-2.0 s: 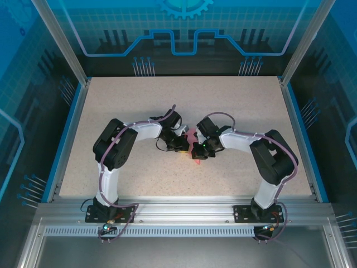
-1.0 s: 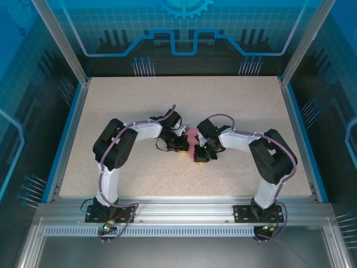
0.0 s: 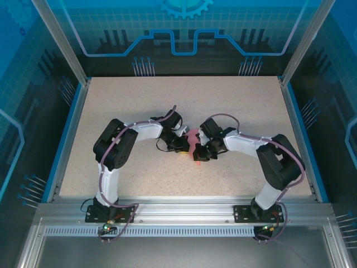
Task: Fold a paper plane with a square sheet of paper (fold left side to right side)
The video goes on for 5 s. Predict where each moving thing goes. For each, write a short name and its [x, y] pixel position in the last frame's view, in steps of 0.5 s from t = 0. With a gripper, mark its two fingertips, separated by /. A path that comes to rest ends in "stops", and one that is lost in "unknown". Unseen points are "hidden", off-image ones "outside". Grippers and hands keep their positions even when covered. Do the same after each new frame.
robot's left gripper: [188, 152]/[188, 152] [187, 152]/[188, 152] [189, 155]/[189, 155] [191, 156]/[192, 156] [191, 156]/[191, 156] [188, 154]/[188, 154] [182, 148]/[182, 148] [172, 139]/[174, 139] [169, 137]/[176, 136] [175, 147]/[182, 144] [179, 148]/[187, 145]
robot's right gripper: [195, 160]/[195, 160] [196, 160]/[196, 160] [196, 160]/[196, 160] [196, 160]/[196, 160] [196, 160]/[196, 160] [196, 160]/[196, 160] [196, 160]/[196, 160] [196, 159]/[197, 159] [197, 146]/[205, 144] [197, 150]/[202, 149] [200, 149]/[201, 149]

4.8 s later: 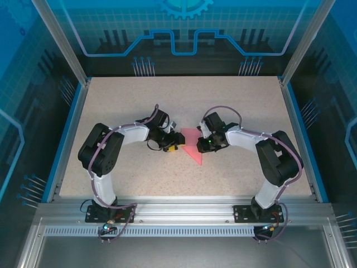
robot's left gripper: [177, 149]/[185, 145] [184, 146]/[189, 144] [188, 142]/[190, 141] [189, 140]/[191, 139] [183, 143]/[190, 140] [174, 135]/[181, 131] [181, 145]/[186, 143] [188, 145]/[193, 142] stops
robot's right gripper: [199, 149]/[200, 149] [200, 148]/[204, 147] [196, 156]/[202, 153] [194, 156]/[199, 154] [197, 155]/[198, 155] [196, 158]/[197, 158] [197, 158]/[198, 158] [197, 157]/[198, 157] [198, 158]/[199, 158] [197, 158]/[200, 157] [198, 148]/[202, 149]

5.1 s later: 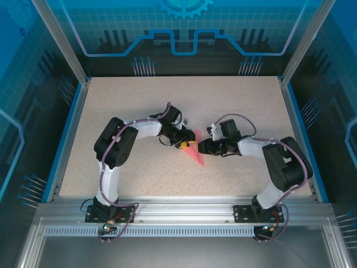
robot's left gripper: [189, 146]/[195, 143] [189, 146]/[195, 143] [189, 146]/[195, 143] [189, 146]/[195, 143] [189, 146]/[195, 143] [189, 146]/[195, 143] [189, 146]/[195, 143] [193, 139]/[194, 138] [196, 140]/[196, 140] [194, 143]/[194, 143] [194, 143]/[195, 143]

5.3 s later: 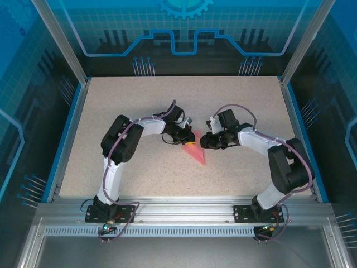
robot's left gripper: [194, 143]/[194, 143] [194, 143]/[194, 143] [194, 143]/[194, 143] [194, 143]/[194, 143] [194, 143]/[194, 143] [194, 144]/[194, 144] [194, 144]/[194, 144] [194, 144]/[194, 144] [191, 145]/[191, 145] [197, 149]/[197, 149] [199, 152]/[199, 152]
robot's right gripper: [200, 145]/[203, 145] [196, 158]/[198, 158] [198, 161]/[200, 161] [197, 162]/[199, 162] [197, 163]/[199, 163] [200, 167]/[201, 167] [200, 160]/[200, 160] stops

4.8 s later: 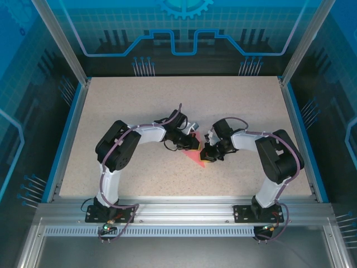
robot's left gripper: [199, 149]/[199, 149] [198, 153]/[198, 153] [197, 152]/[197, 152] [189, 139]/[189, 139] [186, 135]/[186, 135] [178, 126]/[179, 126] [172, 125]/[178, 123] [183, 141]/[189, 138] [188, 142]/[194, 140] [189, 142]/[195, 140] [195, 139]/[197, 137]
robot's right gripper: [201, 160]/[201, 160] [201, 160]/[201, 160] [201, 161]/[201, 161] [201, 161]/[201, 161] [201, 161]/[201, 161] [201, 160]/[201, 160] [198, 146]/[203, 147] [204, 141]/[211, 143] [208, 137]/[215, 140] [209, 136]/[217, 140] [209, 139]/[218, 143]

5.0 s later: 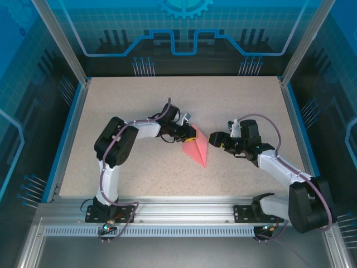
pink folded paper: [196, 145] [199, 128] [196, 117] [197, 118] [201, 122] [206, 126] [209, 132] [202, 144] [199, 143] stops
robot's left gripper: [195, 139]/[197, 137] [197, 127]/[197, 126] [195, 109]/[195, 109] [196, 111]/[196, 111] [192, 114]/[195, 111] [167, 104]/[175, 102] [150, 105]/[163, 103] [151, 110]/[163, 107] [165, 122]/[175, 117] [184, 138]/[191, 134] [190, 135]/[191, 135]
robot's right gripper: [209, 139]/[218, 143] [205, 144]/[215, 150] [201, 139]/[205, 145] [200, 126]/[201, 128] [202, 126]/[202, 127] [204, 127]/[205, 127] [210, 136]/[212, 135] [197, 154]/[204, 146] [199, 145]/[213, 140] [208, 136]/[225, 138] [207, 137]/[221, 139]

